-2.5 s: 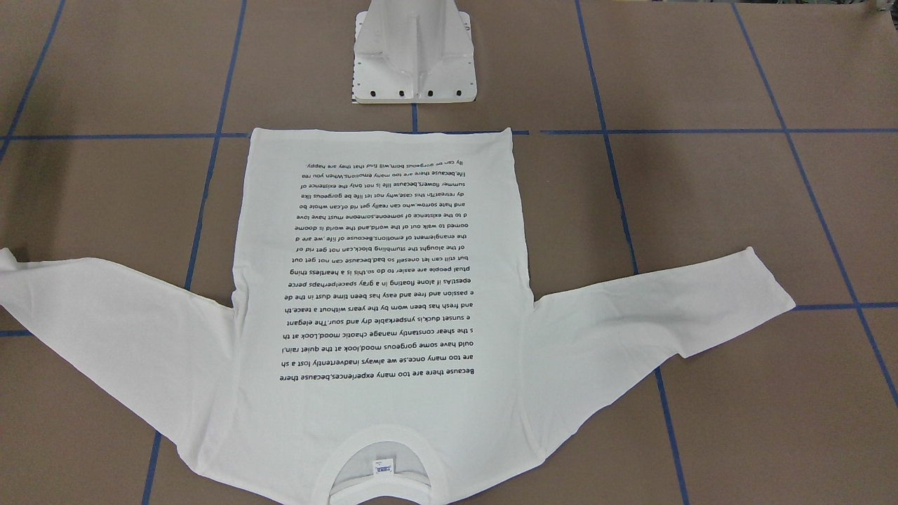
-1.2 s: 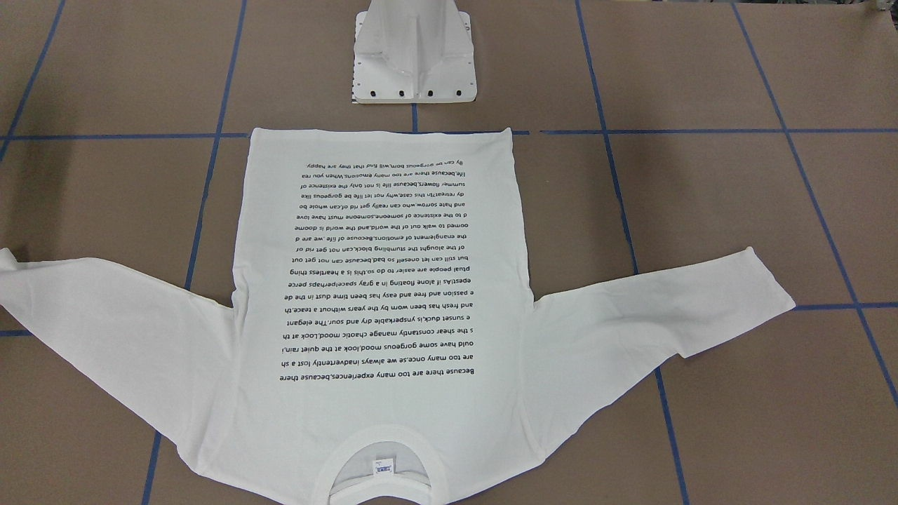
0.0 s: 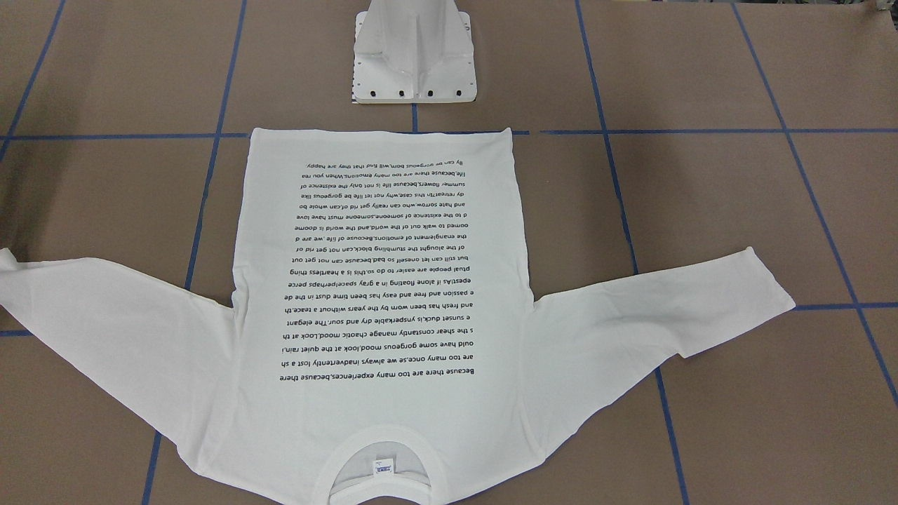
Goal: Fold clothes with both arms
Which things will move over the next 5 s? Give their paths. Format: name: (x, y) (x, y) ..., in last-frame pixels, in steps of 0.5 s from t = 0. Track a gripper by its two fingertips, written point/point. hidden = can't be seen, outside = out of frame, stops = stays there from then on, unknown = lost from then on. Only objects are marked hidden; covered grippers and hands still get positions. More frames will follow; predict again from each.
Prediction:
robot's right gripper: outside outside outside outside outside outside outside outside outside outside (71, 232)/(70, 232)

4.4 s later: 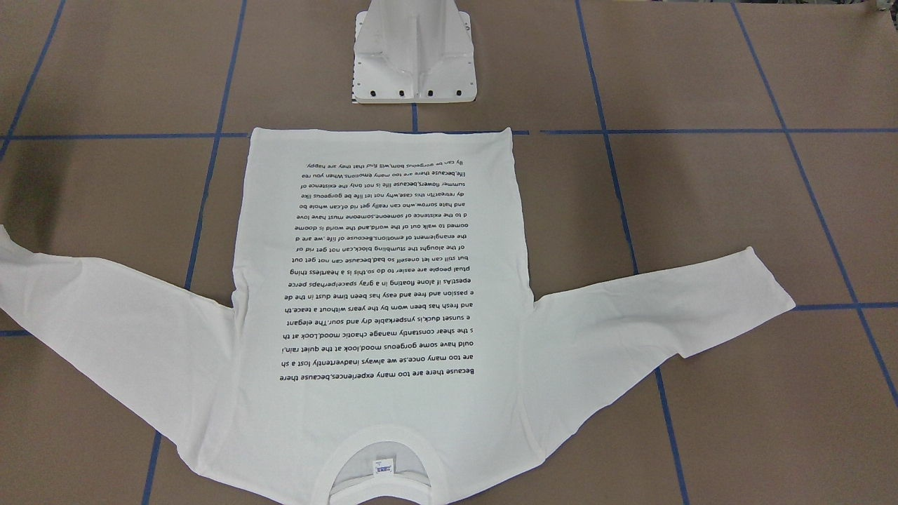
white long-sleeved printed shirt: (380, 327) (394, 327) (408, 327) (417, 326) stops
robot's left gripper: outside outside outside outside outside outside outside/(857, 232) (848, 295)/(802, 288) (808, 301)/(768, 297) (791, 298)/(760, 295) (793, 301)/(765, 298)
robot's right gripper: outside (45, 230)/(44, 230) (269, 248)/(268, 248) (456, 261)/(455, 261) (513, 270)/(512, 270) (525, 274)/(511, 273) (550, 279)/(500, 273) (442, 283)/(393, 273) (344, 289)/(298, 278) (334, 290)/(288, 279) (333, 290)/(287, 279)

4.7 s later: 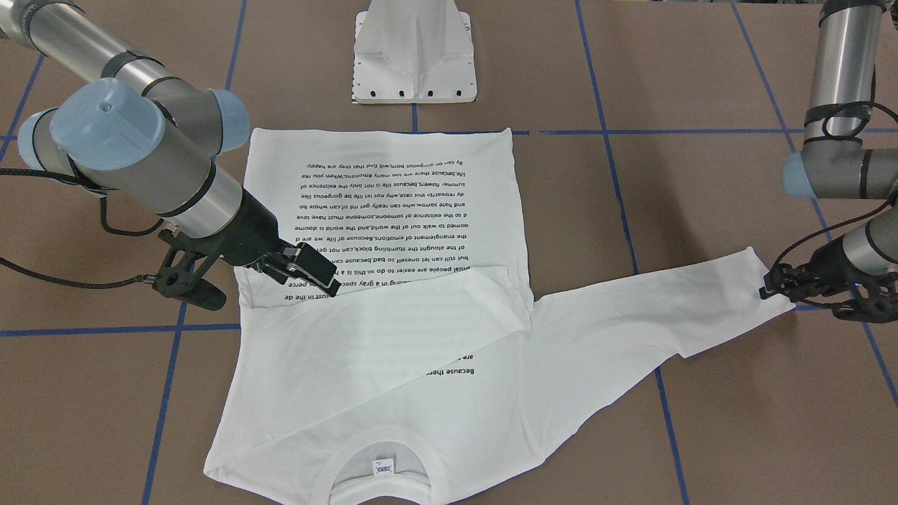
robot's left gripper: (790, 299)/(762, 296) (796, 302)/(768, 299) (800, 304)/(775, 302) (799, 304)/(775, 302) (796, 304)/(775, 302) (785, 304)/(784, 304) (785, 304)/(785, 304) (801, 302)/(773, 300) stops
robot's right gripper: (333, 290)/(288, 279) (332, 291)/(286, 280) (329, 293)/(284, 281) (326, 293)/(281, 281) (325, 293)/(280, 281) (324, 293)/(279, 281) (320, 290)/(275, 278) (317, 288)/(273, 276) stops

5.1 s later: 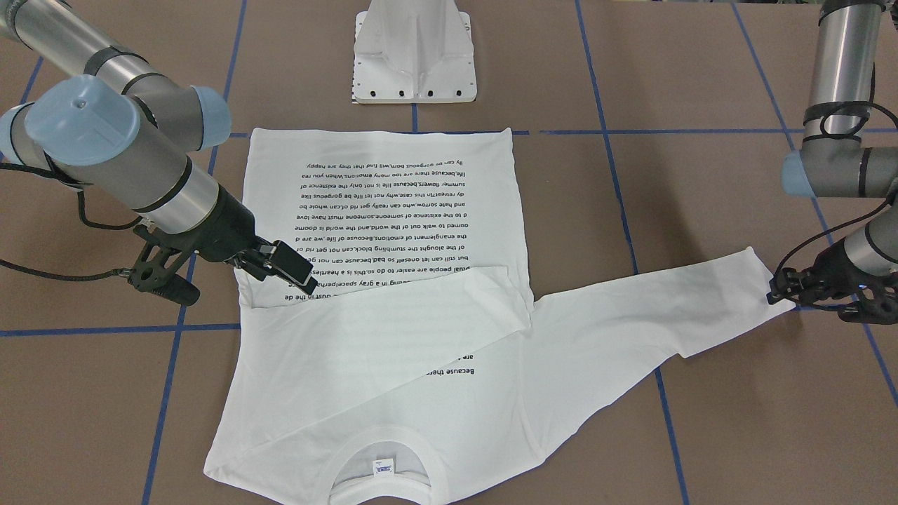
white long-sleeved printed shirt: (421, 324) (421, 324) (421, 324) (418, 324) (414, 325) (409, 325) (400, 324) (390, 323) (379, 321) stops
robot's left gripper: (799, 303)/(769, 300) (797, 303)/(768, 300) (793, 303)/(768, 301) (780, 302)/(779, 301) (755, 293)/(754, 293) (632, 263)/(631, 263) (436, 243)/(435, 243) (309, 238)/(308, 238) (278, 227)/(276, 227) (264, 232)/(262, 232) (266, 245)/(241, 241)
robot's right gripper: (311, 288)/(268, 276) (311, 288)/(267, 276) (309, 289)/(265, 277) (305, 290)/(261, 277) (289, 293)/(247, 279) (201, 300)/(159, 289) (100, 303)/(58, 294) (75, 300)/(34, 292) (63, 294)/(23, 286) stops

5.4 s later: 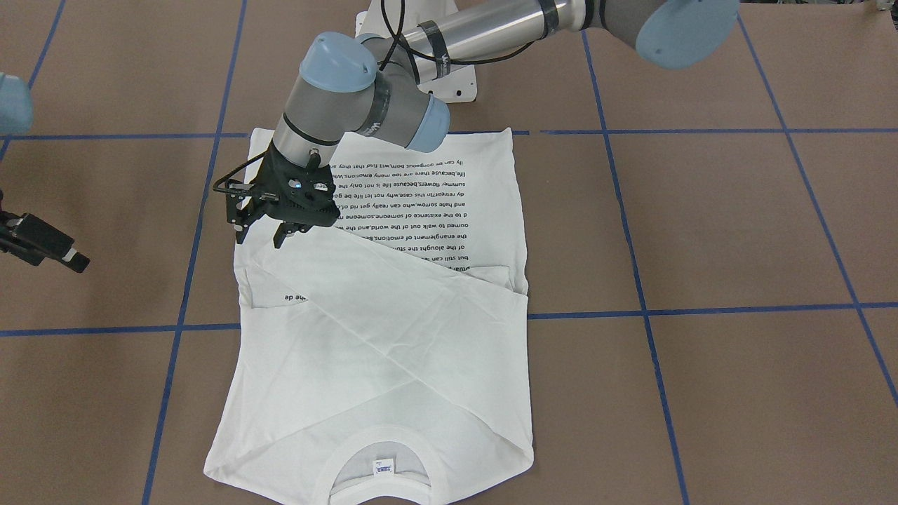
robot's left gripper: (273, 246)/(239, 241) (362, 224)/(327, 219) (478, 184)/(442, 175) (496, 178)/(460, 169) (502, 180)/(466, 171) (504, 181)/(468, 173) (504, 181)/(468, 172) (506, 182)/(469, 174) (506, 183)/(470, 176) (512, 179)/(478, 175) (508, 138)/(481, 142)
robot's right gripper: (83, 268)/(42, 262) (163, 204)/(125, 196) (258, 164)/(226, 152) (283, 137)/(260, 124) (279, 133)/(257, 118) (272, 134)/(250, 118) (271, 135)/(251, 121) (269, 137)/(252, 124) (264, 136)/(256, 131) stops

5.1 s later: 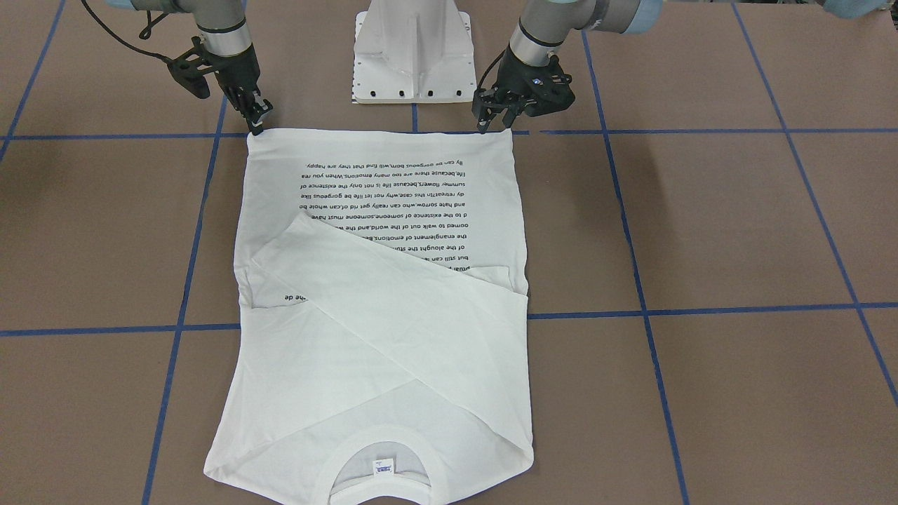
white long-sleeved printed shirt: (379, 321) (379, 321) (379, 321) (379, 321) (380, 320) (381, 317) (383, 313) (391, 296) (399, 280) (403, 296) (404, 317)
robot's left gripper: (504, 128)/(480, 133) (513, 121)/(490, 128) (518, 126)/(495, 133) (520, 135)/(497, 142) (512, 133)/(497, 138) (504, 135)/(504, 135) (499, 105)/(499, 105) (499, 70)/(499, 70) (503, 76)/(503, 76) (516, 162)/(516, 162) (544, 265)/(543, 265)
robot's right gripper: (257, 133)/(257, 133) (255, 136)/(255, 136) (255, 137)/(254, 136) (255, 136)/(254, 136) (256, 135)/(255, 135) (256, 135)/(255, 134) (264, 126)/(263, 125) (281, 100)/(281, 100) (268, 97)/(268, 96) (251, 175)/(250, 175) (219, 285)/(219, 284)

